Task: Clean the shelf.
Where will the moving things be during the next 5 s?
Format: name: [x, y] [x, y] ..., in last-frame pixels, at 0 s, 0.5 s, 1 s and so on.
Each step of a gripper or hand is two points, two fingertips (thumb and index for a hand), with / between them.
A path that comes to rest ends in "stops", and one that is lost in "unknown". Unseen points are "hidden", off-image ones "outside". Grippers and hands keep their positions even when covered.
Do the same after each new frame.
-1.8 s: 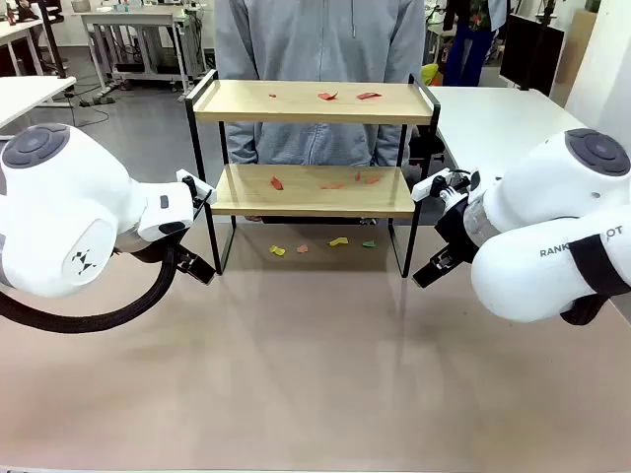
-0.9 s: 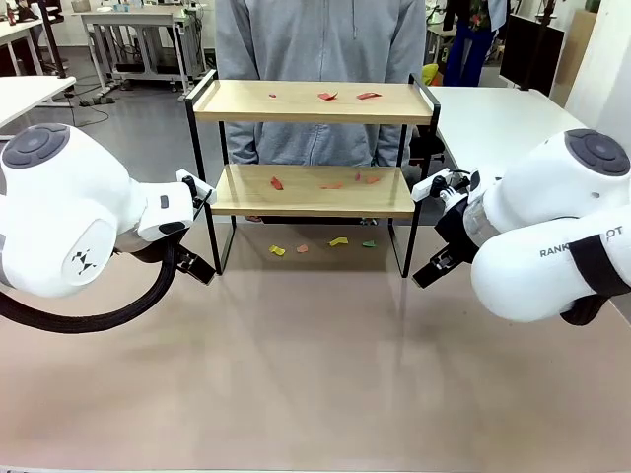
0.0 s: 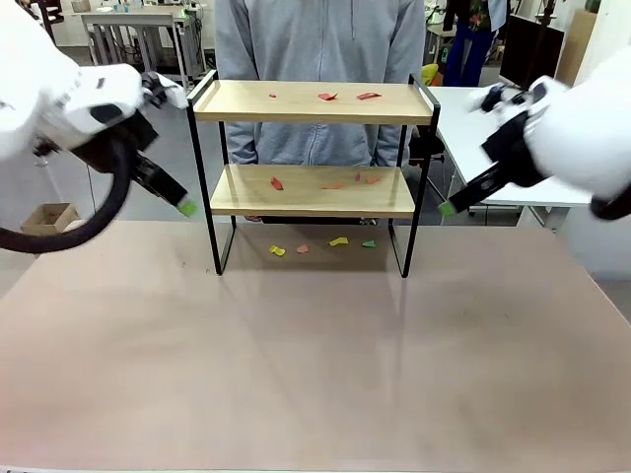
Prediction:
robot's left gripper: [188, 210]/[163, 190] [125, 189]/[125, 169] [127, 198]/[129, 178] [119, 182]/[123, 164] [104, 189]/[118, 172] [100, 193]/[116, 170] [99, 190]/[116, 168] [82, 180]/[101, 158] stops
robot's right gripper: [474, 191]/[445, 209] [519, 163]/[516, 188] [517, 169]/[517, 192] [523, 166]/[522, 188] [524, 163]/[523, 182] [529, 165]/[530, 183] [535, 160]/[536, 177] [538, 154]/[539, 171] stops

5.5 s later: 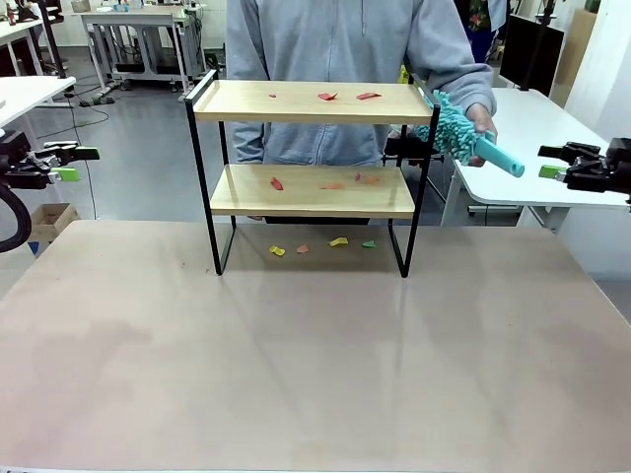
robot's right gripper: [538, 154]/[540, 171] [538, 154]/[540, 171] [539, 154]/[540, 171] [581, 109]/[576, 123] [585, 72]/[562, 87] [550, 100]/[519, 112] [557, 101]/[527, 114] [533, 134]/[497, 149] [519, 158]/[482, 171] [509, 168]/[474, 178] [508, 169]/[483, 175]

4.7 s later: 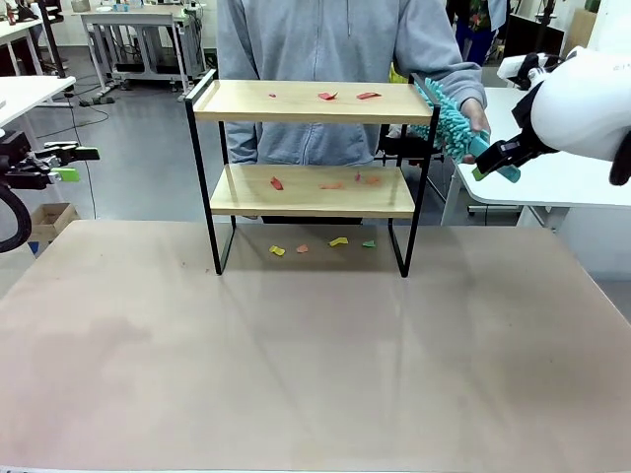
turquoise microfiber duster: [452, 128] [455, 131] [459, 134] [460, 136] [457, 137] [461, 138] [470, 140] [491, 186] [515, 243] [539, 300] [515, 315]
hand on the right: [475, 130]/[465, 161] [480, 137]/[475, 167] [485, 145]/[485, 173] [477, 161]/[483, 183] outside outside outside outside outside outside outside
robot's right gripper: [497, 173]/[483, 176] [499, 168]/[498, 169] [508, 166]/[502, 167] [511, 170]/[505, 171] [509, 170]/[503, 171] [509, 170]/[503, 171] [520, 170]/[514, 172] [625, 164]/[620, 167] outside outside outside

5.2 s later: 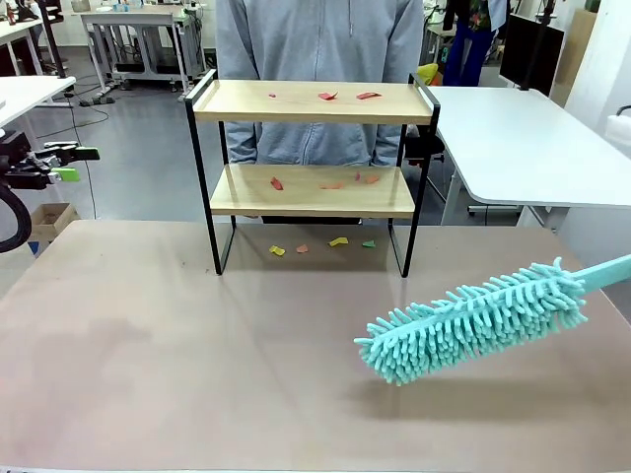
turquoise microfiber duster: [501, 317] [504, 319] [504, 319] [504, 319] [497, 315] [461, 302] [375, 275] [340, 261] [322, 269] [302, 271] [283, 264]
robot's right gripper: outside outside outside outside outside [607, 267]/[612, 272] [484, 290]/[481, 294] [419, 290]/[414, 293] [421, 290]/[416, 293] [364, 309]/[357, 312] [326, 309]/[319, 311]

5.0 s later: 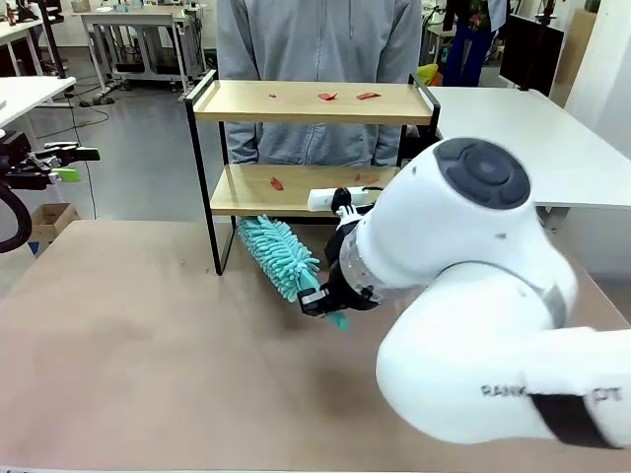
turquoise microfiber duster: [283, 264] [284, 258] [277, 258] [265, 258] [258, 257] [251, 258] hidden hidden [312, 242] [344, 241] [369, 240]
robot's right gripper: [326, 309]/[319, 311] [314, 305]/[307, 306] [308, 313]/[300, 314] [278, 310]/[270, 310] [250, 303]/[243, 302] [241, 301]/[234, 299] [241, 308]/[235, 306] [241, 311]/[234, 309] [280, 292]/[274, 289] [331, 287]/[325, 284] [387, 282]/[381, 279]

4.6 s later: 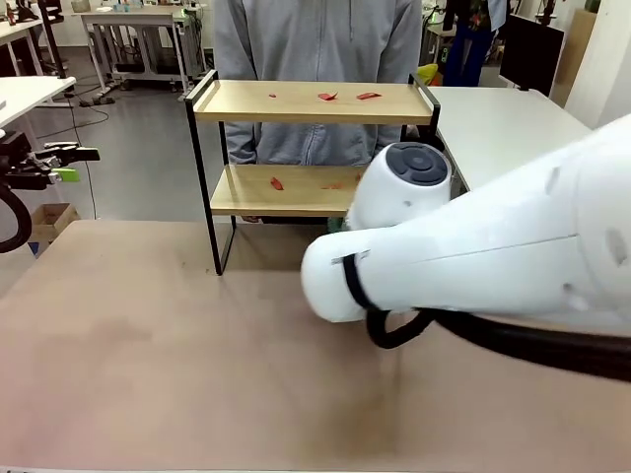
turquoise microfiber duster: [355, 240] [373, 240] [390, 239] [390, 238] [392, 237] [394, 251] [401, 268] [453, 289] [474, 301] stops
robot's right gripper: [342, 285]/[336, 283] [396, 281]/[390, 279] [406, 278]/[399, 276] [403, 269]/[397, 267] [426, 258]/[420, 257] [467, 262]/[461, 261] [492, 268]/[489, 269] [589, 274]/[587, 277] outside stops

